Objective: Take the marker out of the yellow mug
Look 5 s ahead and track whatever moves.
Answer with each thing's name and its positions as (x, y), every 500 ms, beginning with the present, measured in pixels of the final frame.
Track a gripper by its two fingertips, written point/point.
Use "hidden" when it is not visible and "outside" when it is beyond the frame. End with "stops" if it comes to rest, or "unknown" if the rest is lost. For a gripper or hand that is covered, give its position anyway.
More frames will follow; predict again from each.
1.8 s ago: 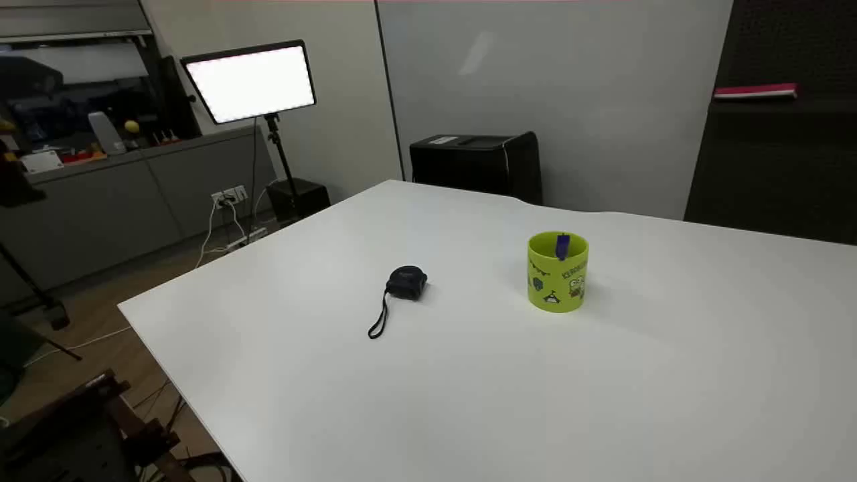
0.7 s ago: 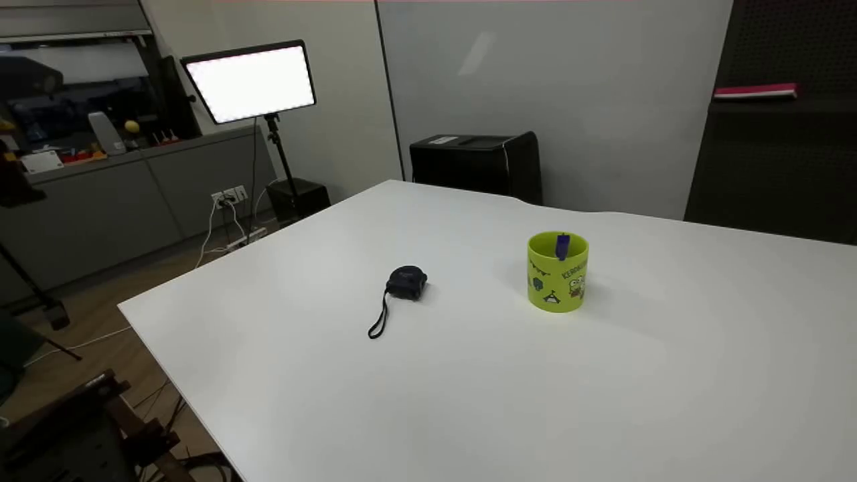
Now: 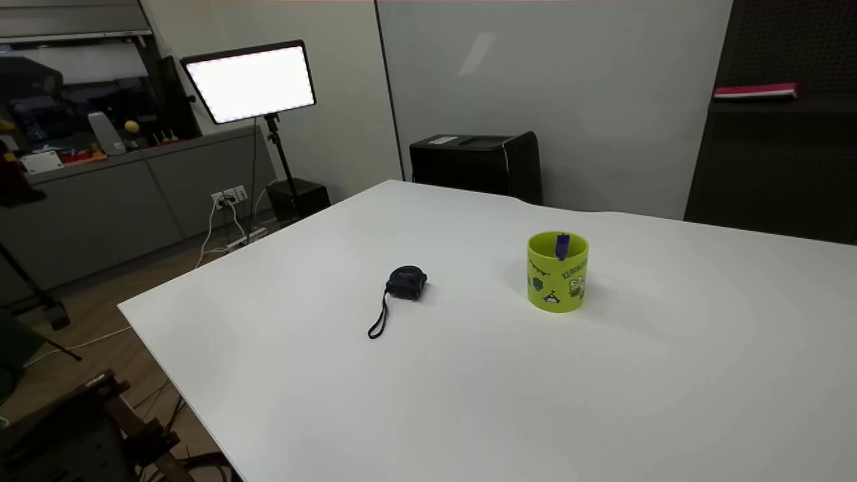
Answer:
gripper: outside outside outside outside outside outside/(706, 22) (856, 71)/(691, 123) (787, 118)/(657, 151) (727, 136)/(628, 161) (669, 156)/(584, 174) (628, 172)/(551, 185)

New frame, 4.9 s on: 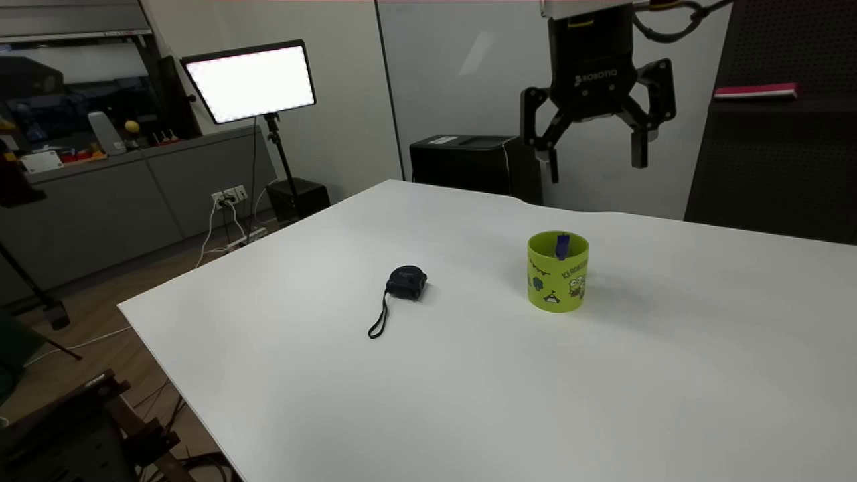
gripper: (637, 167)/(558, 182) (618, 179)/(542, 192) (619, 180)/(542, 192) (618, 189)/(542, 200) (610, 230)/(534, 235) (618, 249)/(543, 253) (623, 247)/(549, 254) (623, 246)/(552, 253) (621, 246)/(555, 253) (596, 259)/(566, 262) (584, 265)/(572, 266)

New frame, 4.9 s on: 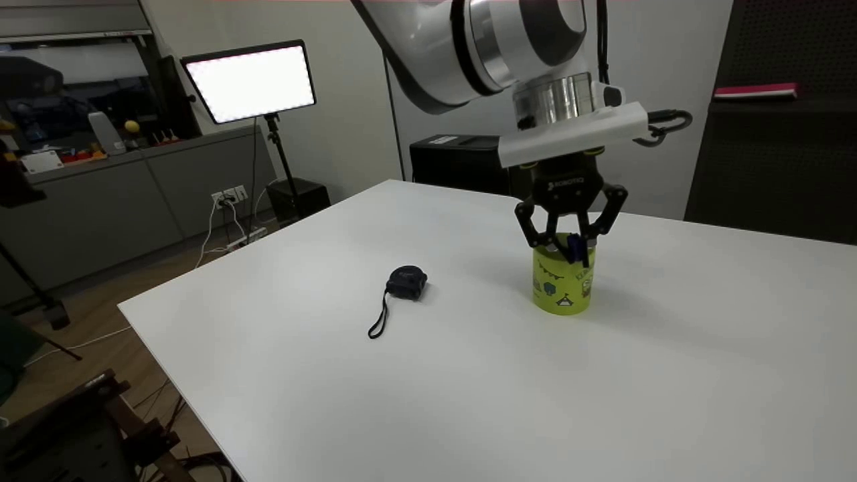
white marker with blue cap: (569, 265) (588, 239) (607, 214) (587, 197) (561, 181) (522, 210) (483, 238) (485, 240) (486, 242) (482, 254) (486, 270)
yellow-green cartoon mug: (564, 274) (579, 270) (595, 266) stops
gripper: (584, 265)/(572, 266) (592, 251)/(581, 253) (613, 209)/(601, 212) (620, 179)/(608, 182) (570, 174)/(559, 175) (515, 210)/(506, 210) (489, 236)/(481, 236) (498, 245)/(490, 247) (497, 257)/(489, 259) (496, 272)/(488, 273) (497, 288)/(483, 291)

